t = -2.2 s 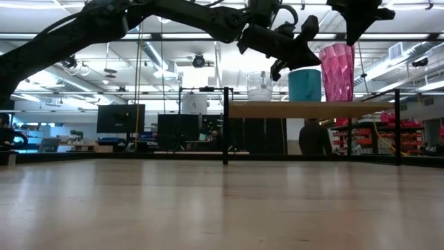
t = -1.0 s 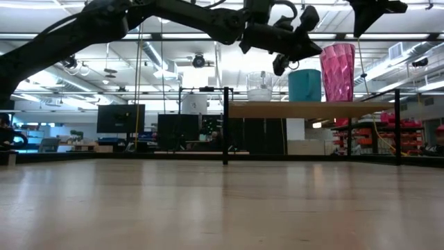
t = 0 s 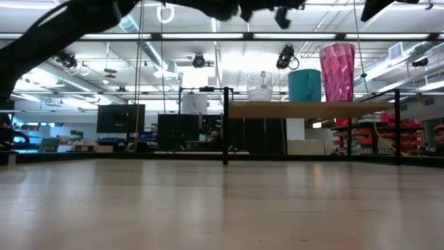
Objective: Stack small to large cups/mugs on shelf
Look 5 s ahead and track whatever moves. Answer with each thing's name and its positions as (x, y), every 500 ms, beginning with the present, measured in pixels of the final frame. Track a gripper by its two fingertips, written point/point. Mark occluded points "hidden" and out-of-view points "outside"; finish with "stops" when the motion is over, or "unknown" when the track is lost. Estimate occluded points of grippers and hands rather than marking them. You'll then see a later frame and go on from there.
robot's left gripper: outside outside outside outside (222, 23)/(223, 23) outside outside outside (312, 20)/(313, 19) (314, 38)/(314, 38) (316, 48)/(316, 48)
robot's right gripper: (362, 21)/(363, 21) (363, 21)/(363, 21) (361, 20)/(361, 20) (360, 20)/(360, 20) (360, 19)/(360, 20) (361, 19)/(361, 19) (360, 18)/(361, 19) (362, 17)/(363, 17) (363, 17)/(363, 17) (357, 21)/(358, 21) (348, 34)/(349, 34)

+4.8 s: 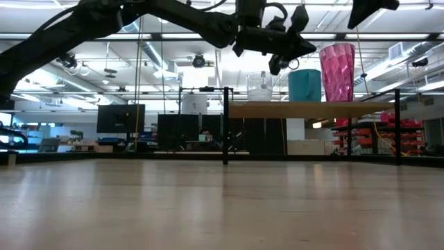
robot's left gripper: (316, 48)/(316, 47) (315, 49)/(316, 48) (309, 53)/(310, 52) (310, 51)/(311, 50) (312, 50)/(313, 49) (313, 51)/(313, 50) (314, 51)/(315, 50) (317, 50)/(318, 49) (327, 27)/(328, 26) (316, 22)/(316, 22) (277, 10)/(278, 10)
robot's right gripper: (350, 28)/(350, 28) (344, 37)/(345, 37) (341, 40)/(341, 40) (346, 48)/(346, 49) (344, 57)/(345, 57) (346, 57)/(346, 57) (347, 57)/(347, 57) (348, 53)/(349, 53) (352, 24)/(352, 25) outside outside

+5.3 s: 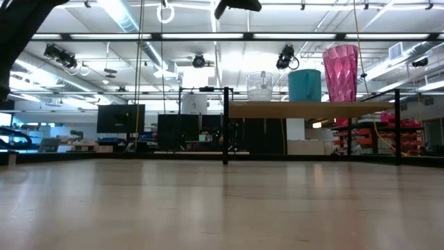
robot's left gripper: (261, 9)/(262, 8) outside outside outside (159, 15)/(159, 15) (157, 30)/(158, 28) outside outside outside outside (114, 11)/(113, 8)

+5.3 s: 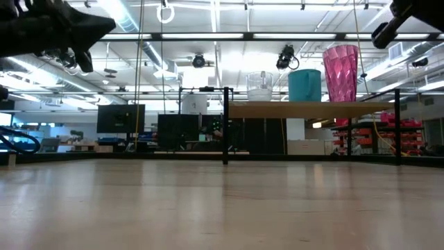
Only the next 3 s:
robot's left gripper: (118, 26)/(117, 23) (121, 41)/(120, 39) (122, 71)/(121, 69) stops
robot's right gripper: outside (365, 18)/(364, 19) (360, 59)/(360, 60) stops

